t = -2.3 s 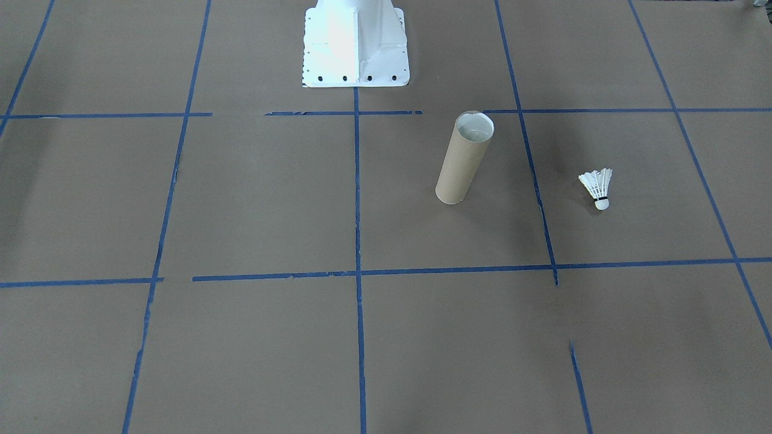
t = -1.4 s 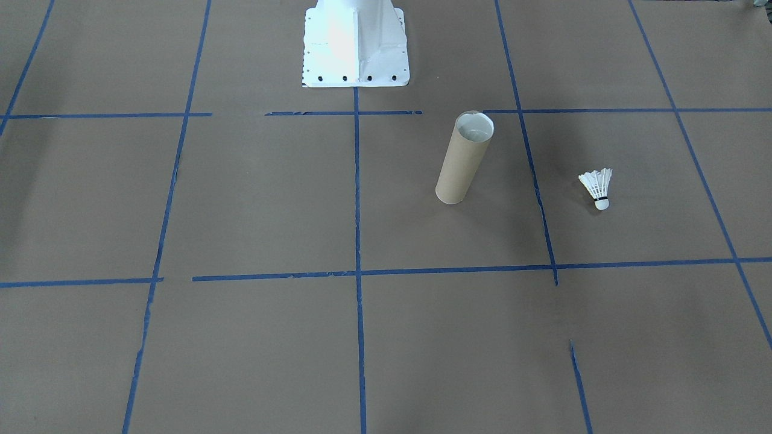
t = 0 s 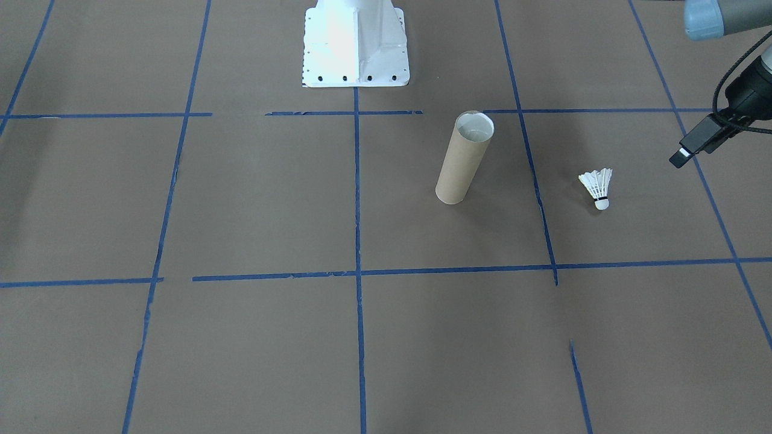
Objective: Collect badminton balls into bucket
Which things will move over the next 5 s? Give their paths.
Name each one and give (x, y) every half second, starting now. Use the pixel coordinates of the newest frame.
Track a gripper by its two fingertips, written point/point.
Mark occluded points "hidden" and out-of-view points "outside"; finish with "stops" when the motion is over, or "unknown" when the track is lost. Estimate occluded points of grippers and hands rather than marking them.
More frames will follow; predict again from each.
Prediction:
black robot gripper: (674, 164)/(679, 153) (653, 160)/(658, 149) (642, 145)/(647, 134) (632, 128)/(637, 119) (624, 137)/(625, 125) (616, 146)/(613, 132) (609, 155)/(602, 140) (606, 166)/(600, 150) (603, 177)/(597, 161) (602, 179)/(597, 166) (601, 178)/(599, 169)

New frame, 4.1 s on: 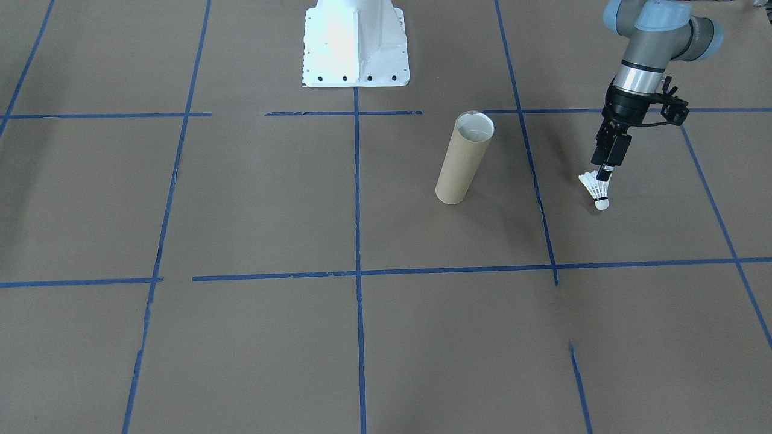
white shuttlecock: (597, 188) (597, 186) (598, 183) (598, 181) (612, 173) (626, 164) (637, 158) (640, 156) (588, 139) (525, 119) (512, 116)
black robot gripper: (602, 180)/(596, 164) (602, 178)/(597, 167) (601, 177)/(599, 170) (601, 176)/(601, 172) (613, 168)/(614, 164) (627, 160)/(627, 156) (638, 153)/(639, 149) (641, 152)/(642, 147) (583, 134)/(586, 129) (514, 112)/(517, 108) (499, 109)/(503, 105)

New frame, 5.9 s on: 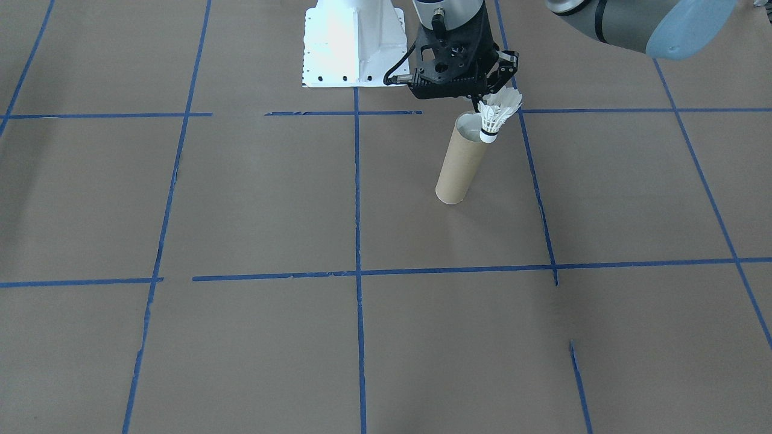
white shuttlecock: (497, 113) (499, 107) (494, 109) (486, 117) (477, 124) stops
black robot gripper: (482, 106)/(487, 104) (484, 100)/(489, 98) (477, 95)/(487, 96) (466, 91)/(483, 97) (454, 86)/(479, 98) (457, 93)/(501, 103) (472, 109)/(541, 109) (598, 176)/(677, 186) outside outside outside

